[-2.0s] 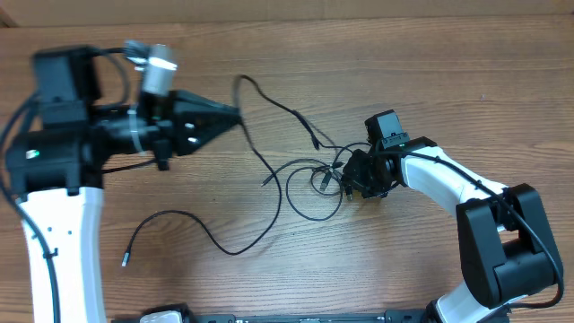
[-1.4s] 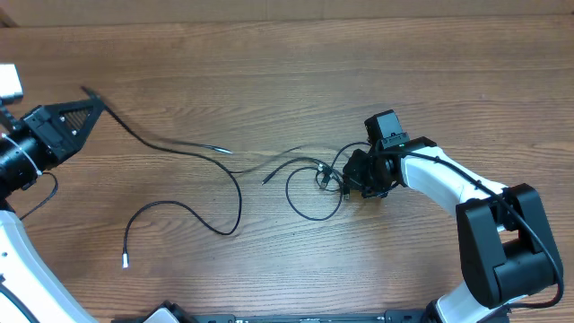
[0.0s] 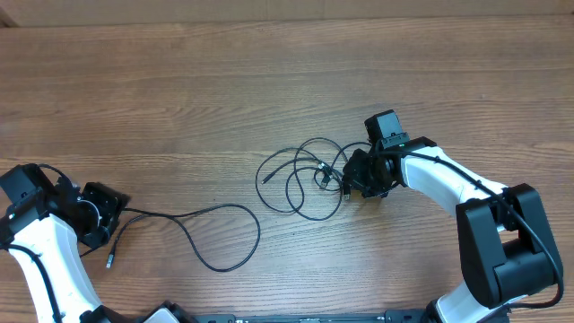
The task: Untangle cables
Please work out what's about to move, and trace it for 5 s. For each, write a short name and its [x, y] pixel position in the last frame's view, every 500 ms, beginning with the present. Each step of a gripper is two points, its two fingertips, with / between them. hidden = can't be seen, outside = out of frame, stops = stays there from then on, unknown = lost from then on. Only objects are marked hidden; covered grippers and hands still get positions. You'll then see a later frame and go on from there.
thick black cable with silver plugs: [181, 232] [180, 234] [175, 235] [175, 235] [175, 235] [175, 235] [175, 235] [175, 235] [175, 235] [174, 235] [166, 232]
robot's left gripper: [118, 220]/[128, 197] [111, 236]/[126, 190] [128, 234]/[143, 187] [159, 227]/[181, 185] [169, 224]/[175, 211] [146, 217]/[148, 210] [181, 209]/[206, 187] [192, 233]/[226, 206] [229, 219]/[238, 211] [193, 237]/[215, 210] [173, 226]/[187, 204]
robot's right gripper: [346, 180]/[352, 183] [346, 179]/[352, 183] [343, 177]/[354, 184] [330, 165]/[361, 185] stops

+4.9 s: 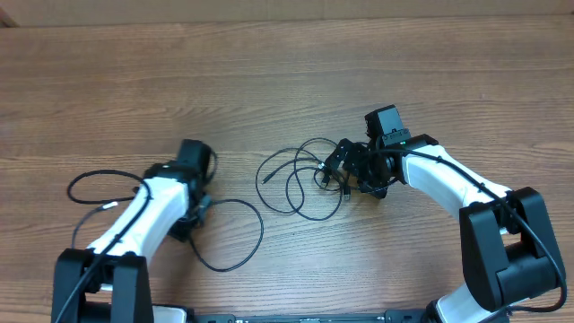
thick black cable with silver plugs: [169, 233] [157, 227] [143, 215] [136, 186] [126, 112] [133, 109] [145, 118] [145, 118] [143, 116] [138, 114] [119, 116]
robot's left gripper: [176, 232]/[191, 210] [172, 225]/[183, 209] [166, 202]/[166, 202] [159, 162]/[159, 162] [117, 78]/[117, 78] [106, 86]/[108, 85] [97, 93]/[132, 91] [145, 104]/[146, 104] [181, 149]/[183, 149] [162, 152]/[162, 152] [116, 164]/[116, 164]

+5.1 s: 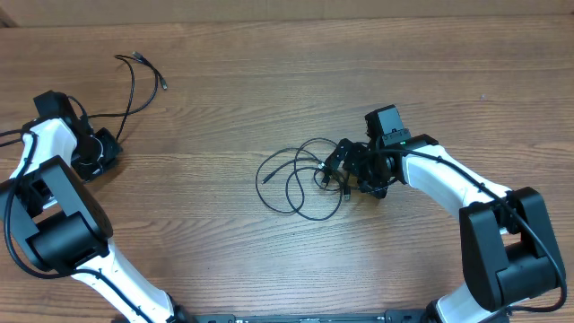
robot's left gripper: [117, 164]/[117, 164] [134, 137]/[134, 137] [193, 150]/[200, 147] [263, 174]/[275, 173] [275, 178]/[293, 180] stops
robot's right gripper: [329, 164]/[361, 185] [329, 164]/[361, 185] [329, 164]/[361, 185] [329, 164]/[361, 184] [329, 164]/[361, 184] [329, 164]/[361, 184] [329, 164]/[361, 184] [329, 164]/[361, 184] [329, 164]/[361, 184] [329, 164]/[360, 184] [327, 177]/[359, 199]

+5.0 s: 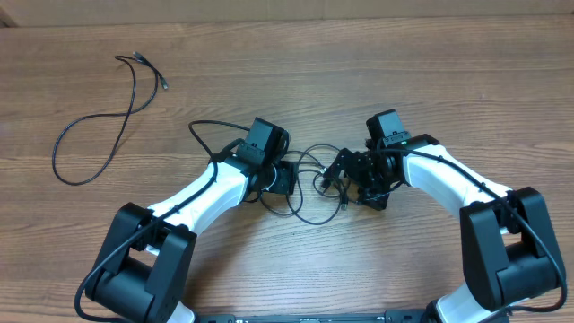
robot's left gripper: [272, 177]/[294, 179] [273, 176]/[294, 178] [272, 176]/[295, 178] [272, 176]/[295, 178] [271, 176]/[295, 178] [268, 175]/[293, 177] [268, 174]/[293, 176] [268, 174]/[294, 176] [284, 177]/[284, 177] [291, 182]/[292, 182] [287, 180]/[287, 180]
robot's right gripper: [327, 177]/[359, 199] [338, 163]/[372, 185] [359, 148]/[394, 169] stops

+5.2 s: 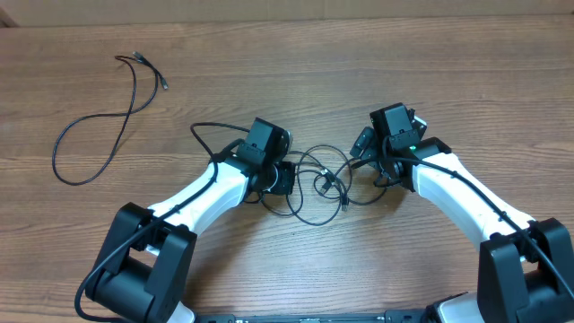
robot's left gripper: [287, 180]/[287, 180] [319, 188]/[325, 190] [323, 188]/[332, 191] [318, 184]/[321, 185] [321, 183]/[325, 185] stops

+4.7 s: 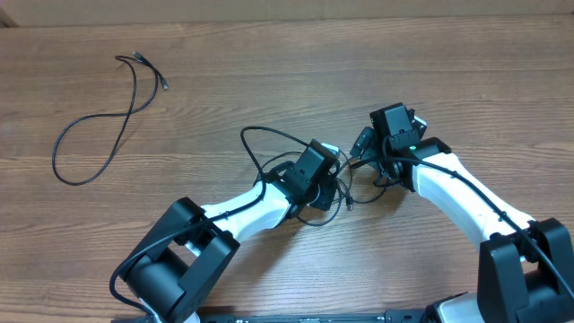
thin black USB cable: [321, 183] [321, 183] [321, 183] [321, 183] [321, 183] [321, 183] [321, 183] [319, 183] [311, 183] [279, 183] [251, 184]
robot's left gripper: [323, 185]/[325, 185] [323, 185]/[325, 186] [323, 185]/[325, 186] [323, 185]/[326, 187] [324, 186]/[325, 187] [332, 160]/[332, 160] [320, 175]/[329, 178] [323, 183]/[324, 184] [289, 178]/[290, 178] [250, 182]/[250, 182] [215, 187]/[215, 187]
robot's right gripper: [363, 146]/[398, 168] [360, 134]/[394, 156] [359, 131]/[393, 153] [380, 138]/[413, 163] [417, 148]/[448, 177] stops

